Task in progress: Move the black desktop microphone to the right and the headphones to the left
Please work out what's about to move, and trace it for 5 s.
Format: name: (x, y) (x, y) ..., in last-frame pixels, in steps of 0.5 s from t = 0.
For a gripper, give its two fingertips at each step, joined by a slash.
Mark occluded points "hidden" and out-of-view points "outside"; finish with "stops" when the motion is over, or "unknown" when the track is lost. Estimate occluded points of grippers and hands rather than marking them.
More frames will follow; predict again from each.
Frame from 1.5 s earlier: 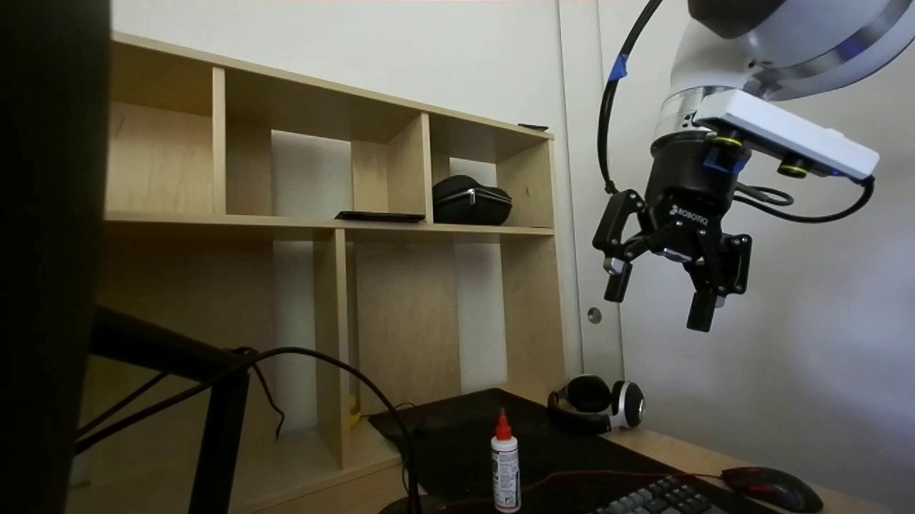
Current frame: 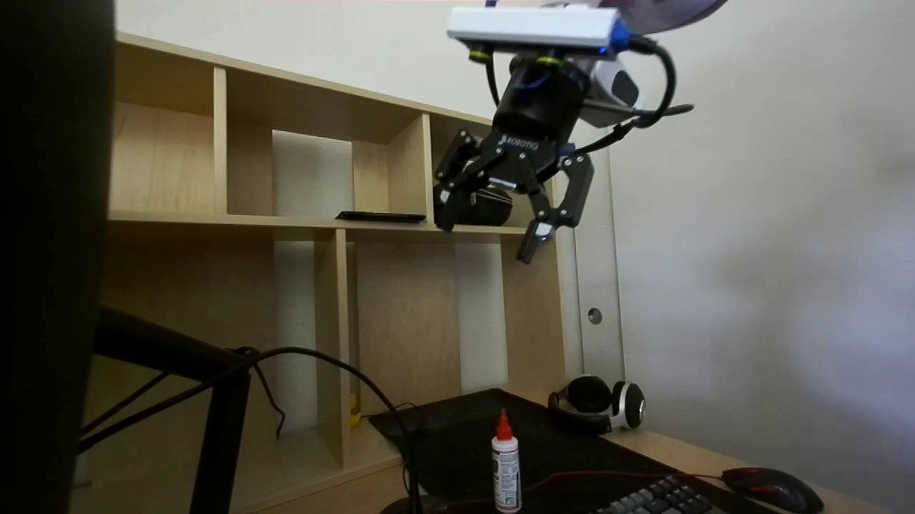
black gooseneck microphone: (293, 440) (293, 440) (293, 440) (293, 440) (293, 440) (293, 440) (293, 440) (293, 440) (293, 440) (293, 440) (295, 420)
gripper: (517, 260)/(445, 231) (470, 287)/(415, 262) (477, 311)/(428, 289) (462, 317)/(419, 292) (405, 316)/(374, 293) (390, 317)/(362, 295) (380, 374)/(358, 348) (374, 400)/(355, 374) (370, 433)/(350, 408) (358, 424)/(350, 413) (355, 423)/(355, 421)

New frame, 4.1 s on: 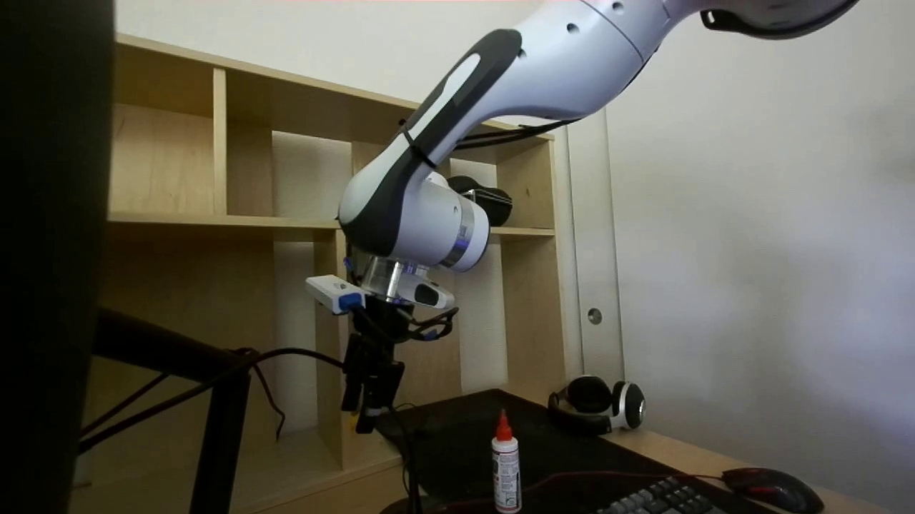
black gooseneck microphone: (293, 440) (293, 440) (295, 412) (300, 382) (334, 343) (368, 305) (415, 305) (449, 326) (460, 348) (466, 362) (470, 363)
gripper: (365, 430)/(348, 408) (357, 424)/(352, 417) (357, 422)/(355, 420) (371, 358)/(370, 357) (406, 266)/(406, 265) (418, 268)/(417, 267) (466, 289)/(466, 288) (477, 307)/(477, 306) (493, 342)/(493, 341) (495, 342)/(495, 342) (487, 341)/(488, 340)

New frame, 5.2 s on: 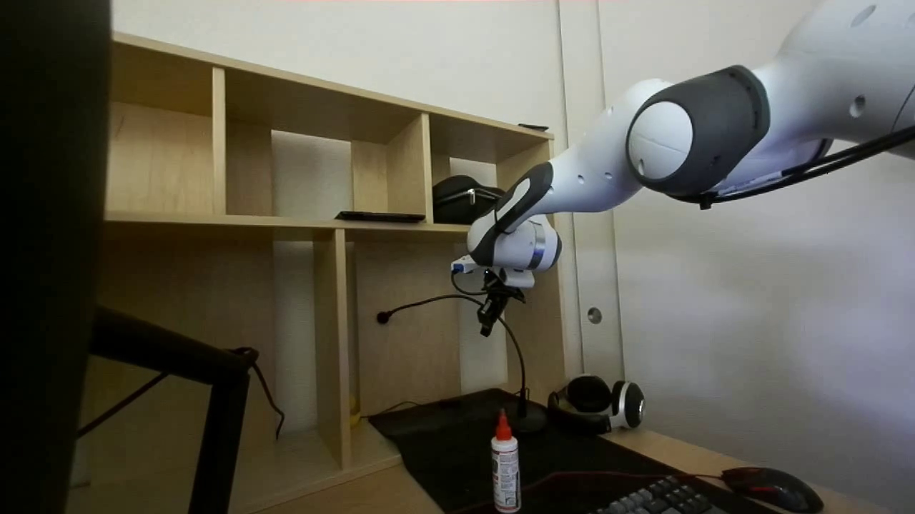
gripper: (485, 335)/(486, 334) (486, 335)/(487, 334) (482, 335)/(483, 335) (494, 334)/(495, 333) (502, 337)/(503, 336) (499, 341)/(500, 340) (488, 357)/(489, 356) (490, 352)/(495, 346) (506, 325)/(517, 312) (554, 326)/(565, 314) (571, 340)/(582, 327)

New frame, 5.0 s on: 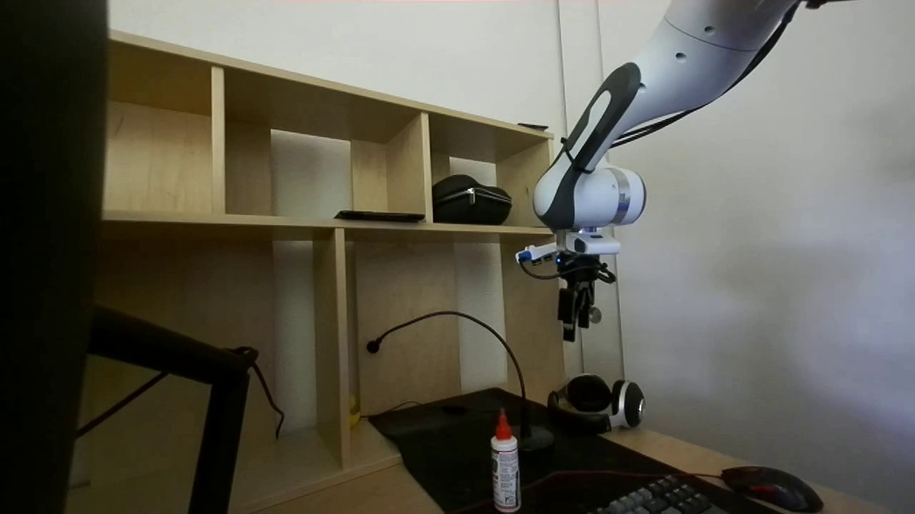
black and white headphones: (596, 405) (596, 405) (596, 405) (596, 405) (596, 405) (596, 405) (596, 405) (596, 404) (610, 401) (619, 349) (623, 323)
gripper: (571, 340)/(582, 327) (579, 378)/(591, 361) (579, 387)/(593, 370) (582, 404)/(593, 384) (576, 414)/(586, 392) (575, 419)/(585, 397) (581, 440)/(590, 419) (584, 434)/(589, 425) (592, 424)/(594, 420) (601, 368)/(603, 365) (624, 342)/(623, 338)

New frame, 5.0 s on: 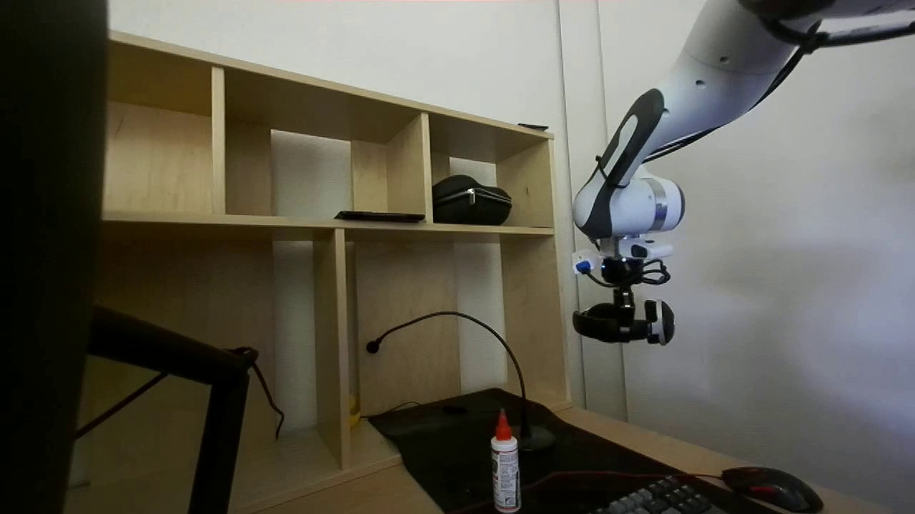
black and white headphones: (623, 323) (642, 323) (643, 336) (648, 382) (639, 390) (577, 435) (529, 462) (497, 466) (463, 463) (436, 473) (402, 476)
gripper: (624, 342)/(623, 338) (666, 339)/(660, 335) (672, 352)/(666, 349) (706, 395)/(695, 393) (718, 408)/(702, 405) (675, 443)/(657, 440) (617, 496)/(597, 493) (605, 497)/(585, 492) (559, 510)/(539, 503) outside/(502, 511) (453, 510)/(438, 503)

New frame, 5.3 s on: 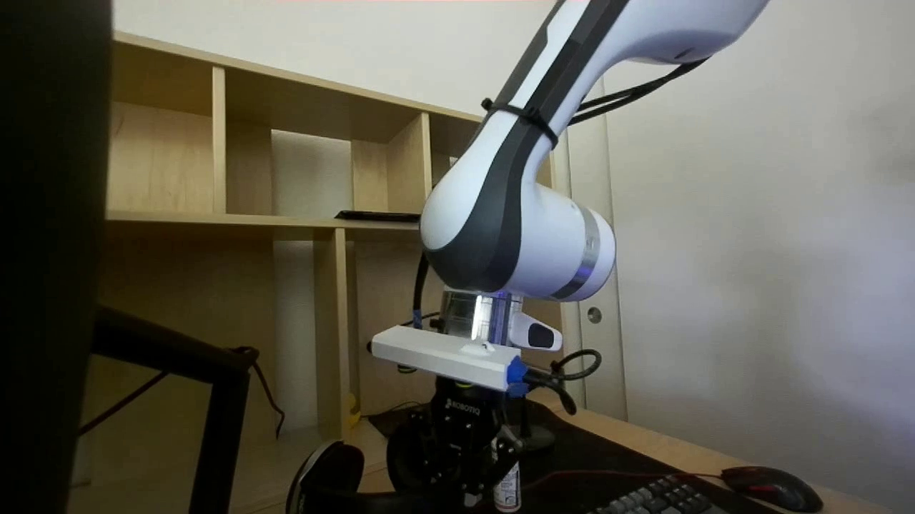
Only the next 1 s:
black and white headphones: (379, 478) (372, 479) (377, 508)

